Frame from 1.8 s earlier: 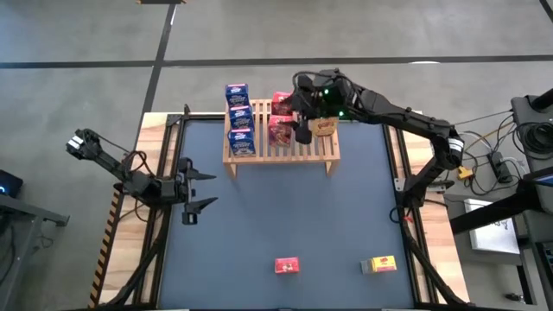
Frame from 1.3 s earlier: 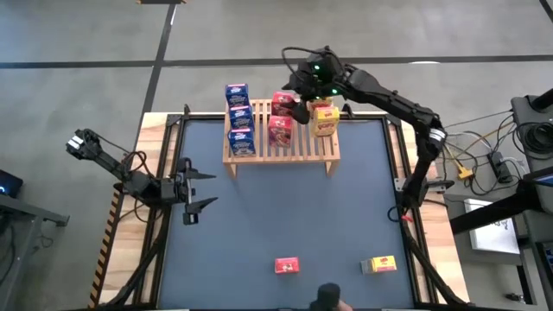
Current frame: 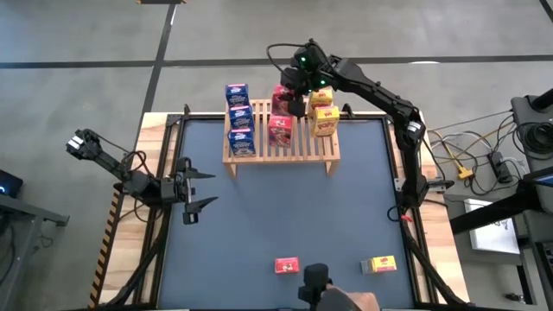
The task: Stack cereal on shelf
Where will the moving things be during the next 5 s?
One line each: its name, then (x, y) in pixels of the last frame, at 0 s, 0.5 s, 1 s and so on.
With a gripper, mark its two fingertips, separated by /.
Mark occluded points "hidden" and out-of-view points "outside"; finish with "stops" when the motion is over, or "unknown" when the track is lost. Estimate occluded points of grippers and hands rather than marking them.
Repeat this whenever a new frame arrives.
robot's right gripper: (280, 97)/(281, 89) (279, 95)/(279, 87) (280, 98)/(279, 90) (279, 98)/(279, 90) (279, 98)/(279, 89) (279, 98)/(278, 88) (278, 98)/(278, 86) (279, 95)/(279, 83) (278, 93)/(278, 81) (273, 106)/(271, 93) (280, 125)/(277, 112)

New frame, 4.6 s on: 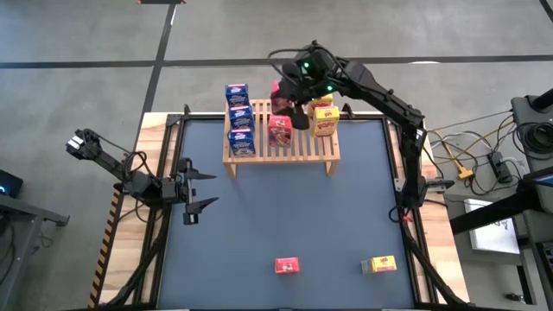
red cereal box: (280, 131) (280, 131) (280, 131) (280, 131) (280, 131) (280, 131) (280, 131) (280, 131) (280, 130) (281, 124) (284, 115)
robot's right gripper: (275, 113)/(273, 99) (280, 127)/(277, 114) (290, 139)/(287, 126) (293, 162)/(288, 150) (292, 145)/(291, 131) (284, 135)/(286, 115) (277, 131)/(280, 112) (276, 131)/(277, 116) (280, 134)/(280, 124) (279, 128)/(279, 119) (285, 117)/(285, 108)

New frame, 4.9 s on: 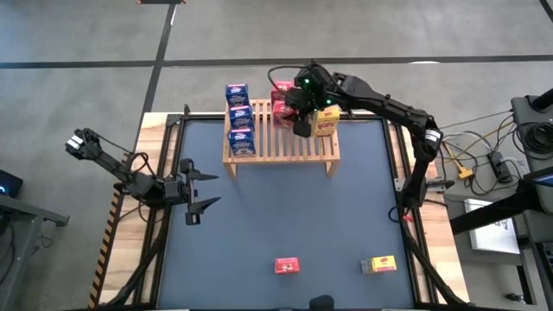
robot's left gripper: (218, 178)/(220, 197) (218, 178)/(220, 197) (218, 178)/(220, 197) (218, 178)/(220, 197) (218, 178)/(220, 197) (218, 178)/(220, 197) (219, 178)/(221, 197) (249, 206)/(248, 225) (261, 226)/(259, 245) (251, 249)/(247, 269) (260, 270)/(256, 290)
robot's right gripper: (284, 118)/(284, 110) (283, 118)/(283, 109) (283, 121)/(283, 111) (282, 121)/(282, 109) (282, 121)/(283, 110) (286, 117)/(286, 105) (297, 123)/(297, 109) (302, 177)/(299, 163) (307, 211)/(303, 197) (310, 239)/(306, 225) (309, 255)/(305, 241)

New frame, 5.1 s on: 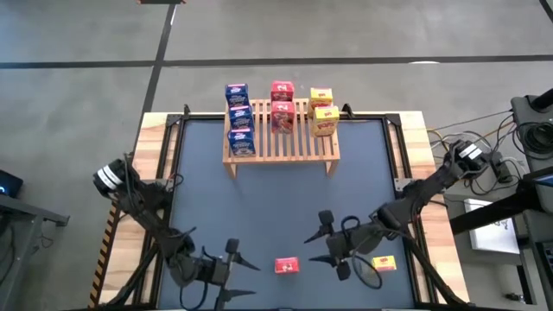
red cereal box: (287, 265) (287, 265) (287, 265) (287, 265) (284, 267) (285, 266) (285, 264) (286, 263) (287, 263) (291, 233) (295, 167)
robot's left gripper: (260, 272)/(256, 292) (260, 267)/(258, 287) (263, 265)/(262, 284) (264, 264)/(262, 283) (264, 264)/(262, 283) (264, 263)/(262, 282) stops
robot's right gripper: (308, 258)/(304, 244) (309, 256)/(306, 241) (308, 257)/(306, 242) (303, 265)/(300, 248) (294, 283)/(289, 257) (292, 273)/(293, 248) (289, 278)/(289, 254) (288, 275)/(288, 258) (288, 271)/(287, 260) (290, 245)/(289, 233) (296, 170)/(296, 158)

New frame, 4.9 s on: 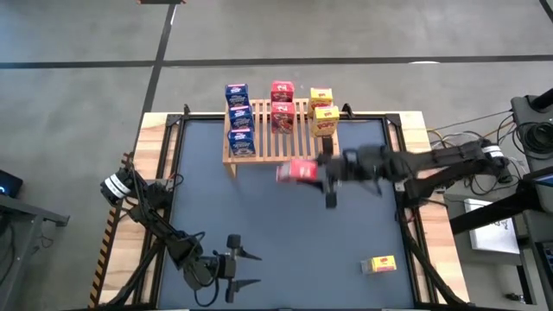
red cereal box: (296, 171) (290, 149) (283, 147) (283, 143) stops
robot's right gripper: (296, 182)/(296, 170) (291, 155)/(290, 145) (284, 152)/(284, 143) (284, 146)/(284, 136) (281, 146)/(280, 137) (285, 144)/(284, 135) (285, 144)/(285, 131) (290, 139)/(291, 123) (319, 162)/(316, 146) (345, 208)/(342, 193) (365, 249)/(364, 233)

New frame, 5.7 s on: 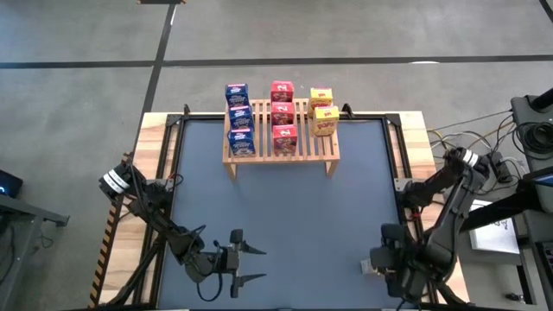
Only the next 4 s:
yellow cereal box: (378, 264) (378, 264) (378, 264) (368, 254) (346, 214) (333, 165) (326, 145) (325, 140) (324, 139)
robot's right gripper: (383, 272)/(381, 254) (379, 279)/(378, 255) (381, 275)/(379, 257) (382, 268)/(381, 258) (351, 220)/(351, 212) (337, 167)/(338, 159) (332, 146)/(333, 138) (329, 141)/(329, 133) (325, 143)/(325, 136)

